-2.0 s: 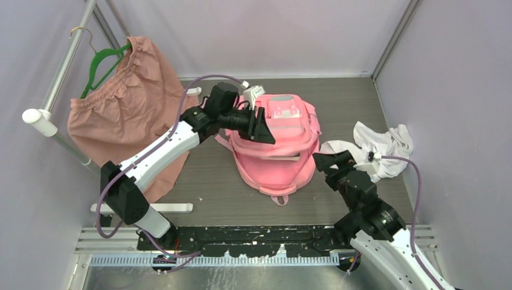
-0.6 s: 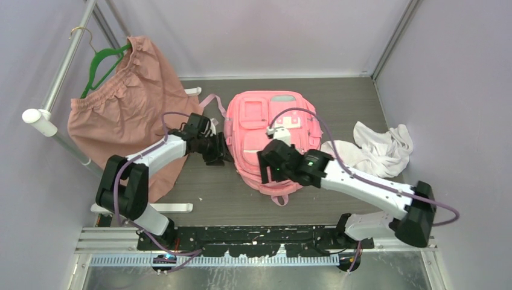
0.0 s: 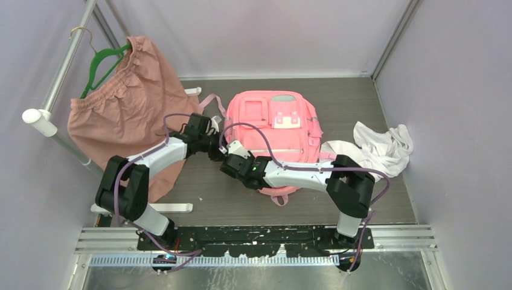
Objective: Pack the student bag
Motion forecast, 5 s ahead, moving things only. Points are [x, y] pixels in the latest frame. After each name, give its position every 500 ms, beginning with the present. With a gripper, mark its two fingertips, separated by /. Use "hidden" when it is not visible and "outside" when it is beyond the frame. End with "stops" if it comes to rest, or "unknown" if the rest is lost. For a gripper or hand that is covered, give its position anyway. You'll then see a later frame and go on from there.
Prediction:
pink backpack: [274, 142] [278, 144] [281, 146] [281, 146] [281, 147] [281, 147] [279, 148] [277, 149] [275, 152] [275, 155] [275, 156]
robot's left gripper: [236, 158]/[237, 158] [224, 152]/[231, 149] [228, 153]/[234, 152] [232, 157]/[238, 157] [235, 157]/[239, 158] [238, 152]/[239, 152] [236, 160]/[237, 160] [243, 179]/[244, 179] [241, 186]/[242, 187] [248, 192]/[255, 198] [219, 173]/[235, 170]
robot's right gripper: [251, 175]/[258, 169] [265, 167]/[266, 167] [272, 174]/[275, 173] [269, 176]/[272, 174] [268, 175]/[271, 174] [268, 175]/[271, 174] [266, 176]/[269, 175] [254, 172]/[257, 171] [256, 162]/[272, 161] [302, 160]/[318, 167] [307, 161]/[318, 168]

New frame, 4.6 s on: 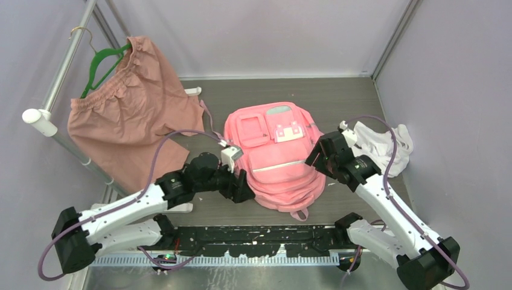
pink backpack: [275, 156] [275, 156] [275, 156] [277, 154] [271, 151] [251, 137] [260, 128] stops
robot's left gripper: [242, 185]/[254, 193] [221, 179]/[237, 174] [237, 181]/[248, 175] [248, 172]/[249, 172] [239, 168]/[240, 167] [239, 163]/[240, 163] [254, 155]/[255, 155] [254, 155]/[255, 154] [254, 155]/[255, 155] [252, 155]/[253, 154] [245, 153]/[246, 153]
robot's right gripper: [308, 160]/[323, 168] [295, 168]/[307, 173] [271, 188]/[285, 191] [307, 191]/[319, 199] [307, 183]/[315, 189] [294, 149]/[307, 156] [266, 177]/[282, 180] [251, 177]/[263, 179] [254, 170]/[262, 172] [265, 172]/[265, 172] [270, 177]/[273, 177]

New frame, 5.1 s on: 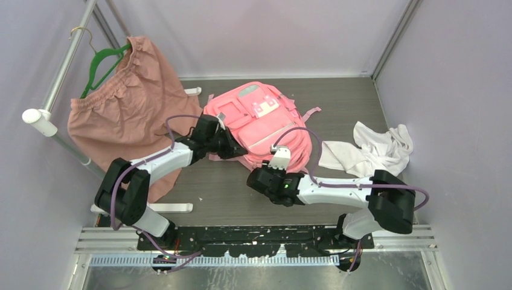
pink backpack: [260, 127] [263, 128] [266, 129] [266, 130] [263, 133] [258, 136] [257, 138] stops
robot's left gripper: [246, 153]/[246, 153] [255, 160]/[256, 160] [257, 160]/[258, 159] [257, 159]/[258, 159] [246, 157]/[247, 156] [232, 154]/[232, 153] [227, 155]/[239, 153] [235, 187]/[249, 182] [246, 179]/[252, 176] [225, 162]/[226, 161] [213, 161]/[222, 160]
robot's right gripper: [263, 176]/[271, 177] [257, 175]/[266, 176] [264, 172]/[271, 173] [269, 173]/[270, 173] [274, 180]/[277, 181] [283, 184]/[285, 185] [277, 186]/[279, 186] [275, 186]/[276, 186] [275, 185]/[277, 186] [279, 177]/[280, 177] [286, 181]/[288, 181]

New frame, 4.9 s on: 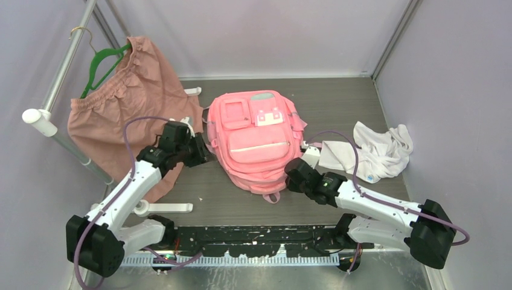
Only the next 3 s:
pink backpack: [256, 141] [256, 141] [256, 141] [256, 141] [251, 142] [246, 147] [242, 150]
robot's left gripper: [207, 160]/[214, 158] [245, 168]/[253, 180] [260, 173]/[265, 188] [264, 177]/[264, 178] [245, 173]/[246, 174] [229, 179]/[229, 179] [223, 182]/[224, 183]
robot's right gripper: [287, 181]/[289, 181] [284, 180]/[286, 181] [285, 179]/[287, 179] [285, 179]/[287, 180] [282, 173]/[283, 174] [291, 167]/[293, 167] [291, 159]/[292, 160]

